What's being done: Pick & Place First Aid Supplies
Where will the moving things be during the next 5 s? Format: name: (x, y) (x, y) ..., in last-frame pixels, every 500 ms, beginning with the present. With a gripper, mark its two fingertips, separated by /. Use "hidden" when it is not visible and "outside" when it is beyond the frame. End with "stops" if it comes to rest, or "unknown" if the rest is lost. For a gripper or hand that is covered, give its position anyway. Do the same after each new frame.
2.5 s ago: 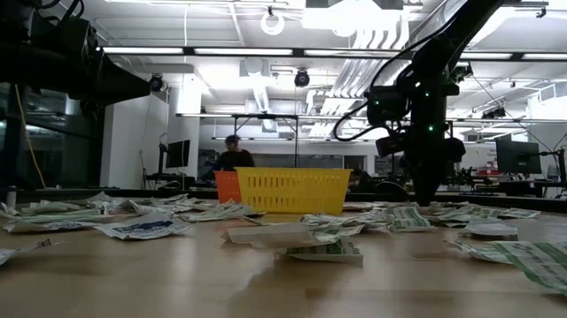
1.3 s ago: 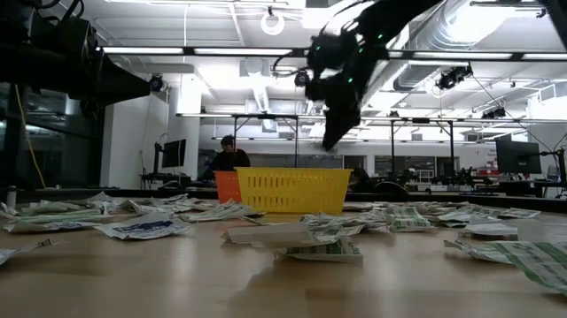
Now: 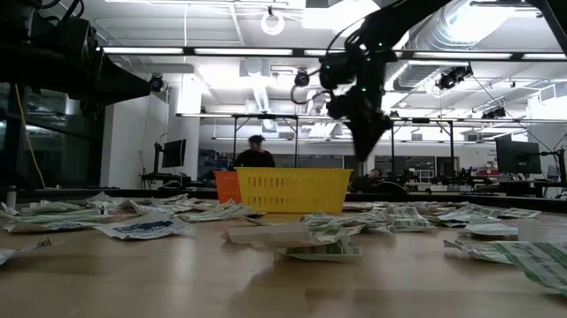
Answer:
white bandage wrapper: (396, 205) (396, 205) (396, 205) (396, 205) (398, 201) (401, 198) (398, 168) (341, 148) (322, 169) hidden hidden
robot's right gripper: (359, 160)/(364, 161) (406, 179)/(411, 179) (414, 193)/(420, 193) (416, 204)/(422, 204) (417, 208)/(421, 208) (420, 203)/(420, 203) (406, 163)/(406, 163) (349, 148)/(349, 148) (330, 167)/(330, 167) (324, 165)/(327, 167) (349, 154)/(354, 157)

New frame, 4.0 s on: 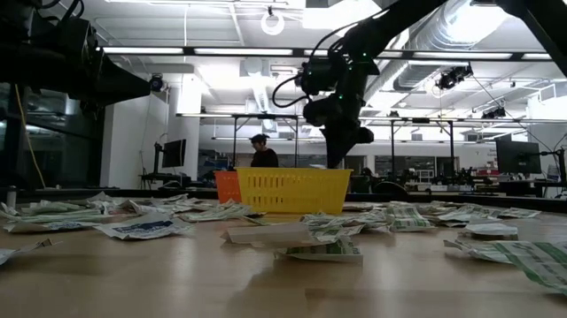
small pale bandage: (408, 207) (408, 207) (408, 207) (408, 207) (408, 207) (394, 193) (377, 176) (331, 159) (279, 158) hidden hidden
robot's right gripper: (330, 167)/(330, 167) (324, 165)/(327, 167) (349, 154)/(354, 157) (404, 184)/(404, 185) (409, 206)/(405, 205) (412, 218)/(411, 217) (394, 187)/(394, 187) (329, 144)/(329, 144) (273, 152)/(273, 152) (267, 159)/(267, 160) (304, 151)/(304, 154)

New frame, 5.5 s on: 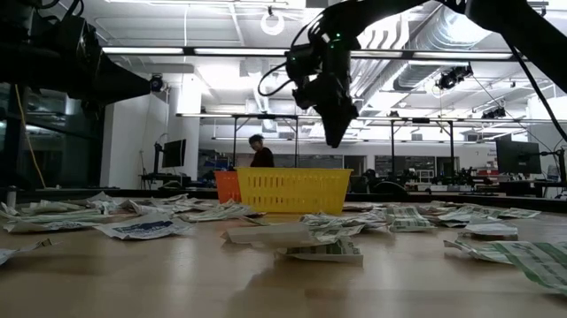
white-backed bandage: (383, 206) (383, 206) (383, 206) (383, 206) (383, 206) (383, 206) (384, 205) (384, 205) (373, 174) (310, 114) (266, 146)
robot's right gripper: (331, 144)/(335, 147) (357, 143)/(357, 146) (348, 135)/(347, 138) (371, 157)/(366, 157) (378, 186)/(371, 183) (374, 197)/(367, 195) (379, 213)/(372, 211) (378, 211)/(378, 211) (373, 164)/(373, 164) (313, 109)/(313, 109) (270, 137)/(270, 137)

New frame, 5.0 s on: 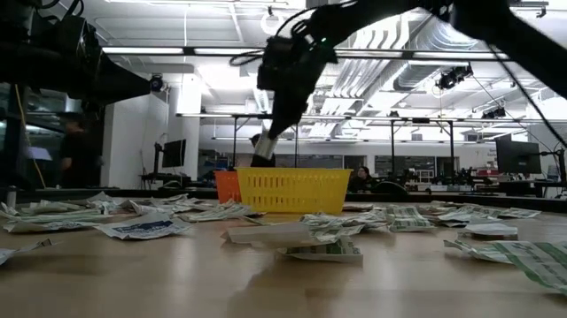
white-backed bandage: (266, 146) (264, 163) hidden hidden hidden hidden hidden hidden hidden hidden hidden
tan adhesive bandage: (434, 210) (434, 210) (434, 210) (434, 210) (434, 210) (434, 210) (434, 210) (434, 210) (435, 210) (432, 205) (406, 174)
robot's right gripper: (270, 137)/(270, 137) (266, 161)/(266, 161) (268, 154)/(269, 157) (313, 142)/(315, 145) (391, 166)/(399, 166) (424, 187)/(431, 182) (434, 197)/(440, 192) (439, 204)/(446, 199) (440, 211)/(445, 208) (438, 205)/(438, 204) (409, 165)/(409, 165)

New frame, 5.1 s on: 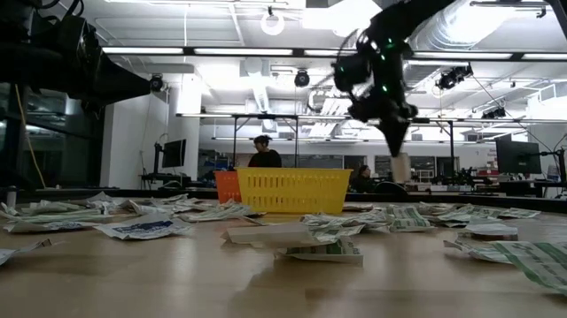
tan adhesive bandage: (401, 168) (328, 150) (265, 156) hidden hidden hidden hidden hidden hidden hidden hidden
robot's right gripper: (397, 157)/(397, 157) (324, 130)/(324, 130) (270, 143)/(270, 143) (268, 169)/(268, 169) (256, 166)/(259, 167) (290, 144)/(297, 147) (374, 171)/(383, 169) (407, 195)/(419, 193) (416, 195)/(431, 193) (417, 203)/(434, 201) (423, 212)/(436, 211)

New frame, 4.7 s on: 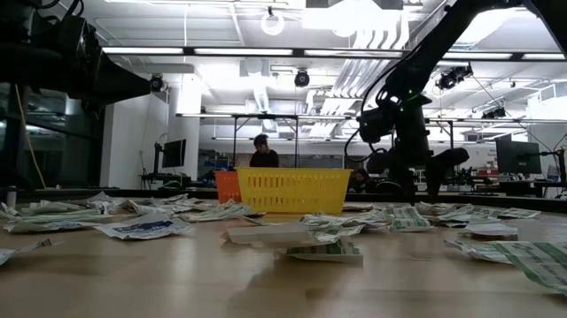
tan adhesive bandage: (426, 208) (427, 208) (424, 202) (409, 185) (348, 150) (286, 142) (259, 150) hidden hidden hidden hidden
robot's right gripper: (419, 208)/(436, 206) (426, 212)/(433, 212) (426, 209)/(426, 209) (404, 179)/(404, 179) (348, 132)/(348, 132) (289, 132)/(289, 132) (260, 158)/(260, 158) (259, 176)/(259, 175) (263, 161)/(261, 158) (311, 148)/(309, 148) (385, 161)/(380, 160)

